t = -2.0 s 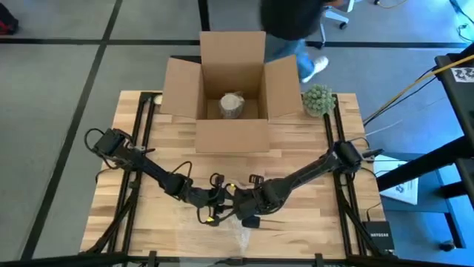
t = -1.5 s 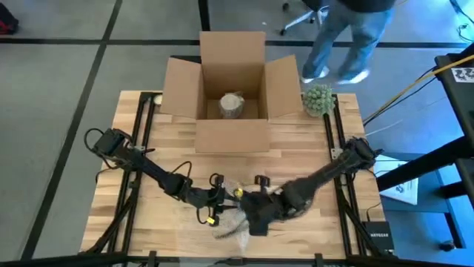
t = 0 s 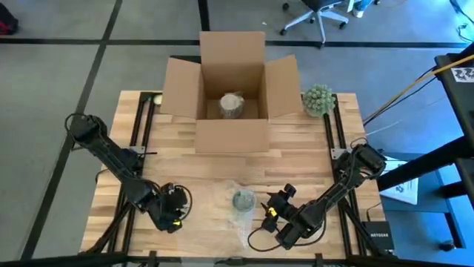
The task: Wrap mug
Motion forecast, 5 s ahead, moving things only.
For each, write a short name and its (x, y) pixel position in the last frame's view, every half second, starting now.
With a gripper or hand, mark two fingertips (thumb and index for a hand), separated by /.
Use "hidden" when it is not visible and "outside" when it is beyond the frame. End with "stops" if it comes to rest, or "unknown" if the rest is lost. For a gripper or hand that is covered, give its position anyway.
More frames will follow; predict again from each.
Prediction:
bubble wrap sheet: (217, 222) (217, 222) (217, 222) (222, 219) (232, 216) (239, 218) (240, 219) (239, 220) (241, 220) (242, 219) (243, 214)
left gripper: (182, 202)/(178, 220) (185, 206)/(181, 224) (188, 209)/(184, 225) (213, 205)/(213, 207) (238, 194)/(238, 196) (247, 199)/(247, 201) (247, 200)/(247, 202) (247, 200)/(247, 202) (243, 198)/(242, 202) (238, 217)/(237, 220) (248, 196)/(248, 199)
right gripper: (261, 203)/(267, 193) (261, 203)/(267, 193) (260, 205)/(265, 194) (254, 210)/(260, 199) (253, 211)/(258, 200) (252, 212)/(257, 200) (252, 215)/(256, 202) (238, 209)/(241, 197) (233, 203)/(236, 192) (237, 203)/(239, 192) (236, 204)/(238, 195)

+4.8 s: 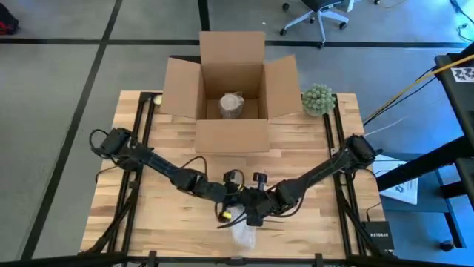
bubble wrap sheet: (243, 214) (243, 214) (243, 213) (245, 211) (247, 210) (246, 209) (246, 208) (245, 208) (244, 205) (242, 201) (240, 196)
left gripper: (248, 196)/(248, 199) (249, 197)/(249, 200) (249, 198)/(249, 201) (248, 200)/(248, 203) (248, 201)/(248, 204) (242, 197)/(241, 203) (227, 186)/(226, 194) (230, 192)/(229, 199) (234, 197)/(233, 203) stops
right gripper: (237, 203)/(239, 193) (235, 205)/(236, 200) (236, 210)/(237, 206) (234, 208)/(235, 204) (233, 204)/(234, 200) (232, 202)/(232, 198) (231, 202)/(232, 198) (231, 202)/(231, 198) (229, 202)/(230, 198) (227, 202)/(228, 198) (225, 200)/(226, 197)

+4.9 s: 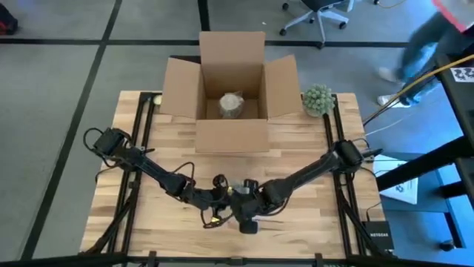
pale green mug: (241, 197) (239, 190) (237, 185) hidden hidden (234, 205) hidden hidden hidden hidden hidden
bubble wrap sheet: (241, 197) (237, 188) (235, 180) (235, 176) (235, 182) (234, 198) (234, 206) (234, 205) (234, 205) (236, 205) (238, 204)
left gripper: (235, 200)/(234, 204) (233, 198)/(232, 202) (227, 190)/(226, 193) (216, 179)/(216, 183) (212, 180)/(212, 184) (211, 197)/(210, 199) (212, 208)/(211, 211) (216, 210)/(216, 213) (224, 202)/(224, 205) stops
right gripper: (226, 202)/(227, 198) (223, 194)/(224, 191) (218, 181)/(219, 177) (215, 168)/(216, 164) (218, 173)/(219, 168) (219, 192)/(220, 187) (219, 201)/(221, 195) (218, 198)/(220, 193) (218, 198)/(220, 193) (220, 197)/(222, 191) (222, 195)/(223, 190)

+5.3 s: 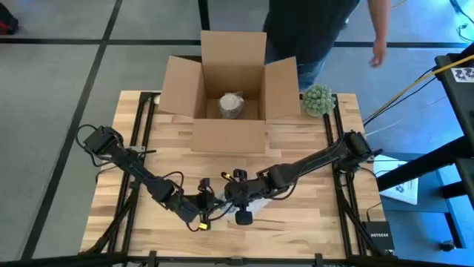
bubble wrap sheet: (239, 203) (239, 203) (239, 203) (239, 203) (239, 203) (240, 202) (236, 202) (237, 201) (231, 201) (228, 202) (224, 203)
right gripper: (223, 194)/(224, 189) (221, 195)/(223, 190) (219, 196)/(221, 191) (218, 196)/(220, 191) (217, 196)/(219, 190) (216, 195)/(218, 190) (235, 203)/(236, 192) (241, 211)/(246, 201) (230, 210)/(235, 199) (223, 206)/(225, 196) (220, 204)/(223, 195)
hand on the left: outside outside outside (232, 19)/(225, 23) outside outside (204, 8)/(199, 12) (226, 33)/(220, 37) outside outside outside
hand on the right: (371, 62)/(375, 67) (366, 65)/(369, 70) (360, 68)/(363, 72) (356, 70)/(359, 74) (354, 70)/(357, 75) (352, 70)/(355, 75) (351, 66)/(354, 70) (378, 20)/(384, 25) outside outside outside

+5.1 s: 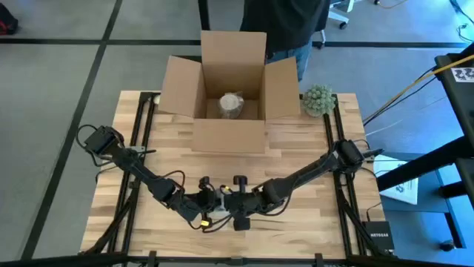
left gripper: (224, 201)/(224, 204) (221, 200)/(221, 202) (223, 196)/(223, 199) (224, 200)/(224, 202) (222, 199)/(221, 203) (218, 199)/(218, 203) (216, 200)/(215, 204) (215, 201)/(215, 204) (221, 196)/(221, 200) (217, 194)/(217, 199) (216, 191)/(215, 203)
right gripper: (220, 203)/(222, 195) (220, 203)/(222, 195) (220, 203)/(222, 195) (216, 201)/(217, 194) (214, 200)/(215, 193) (214, 200)/(215, 193) (214, 200)/(216, 193) (214, 200)/(216, 193) (210, 200)/(212, 193) stops
hand on the left: outside outside (267, 2)/(270, 7) (305, 26)/(303, 39) outside outside outside outside outside outside outside
hand on the right: outside outside outside (348, 37)/(354, 45) (358, 45)/(363, 52) (356, 56)/(359, 61) outside outside outside outside outside

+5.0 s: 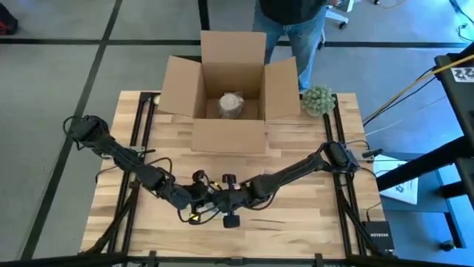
right gripper: (209, 201)/(210, 194) (208, 200)/(210, 193) (207, 200)/(208, 192) (221, 202)/(223, 189) (213, 204)/(214, 193) (208, 205)/(209, 195) (207, 204)/(209, 196) (208, 204)/(209, 196) (208, 203)/(210, 196) stops
hand on the right: outside outside outside (292, 33)/(295, 39) (282, 18)/(287, 26) (270, 17)/(275, 23) outside outside outside outside outside

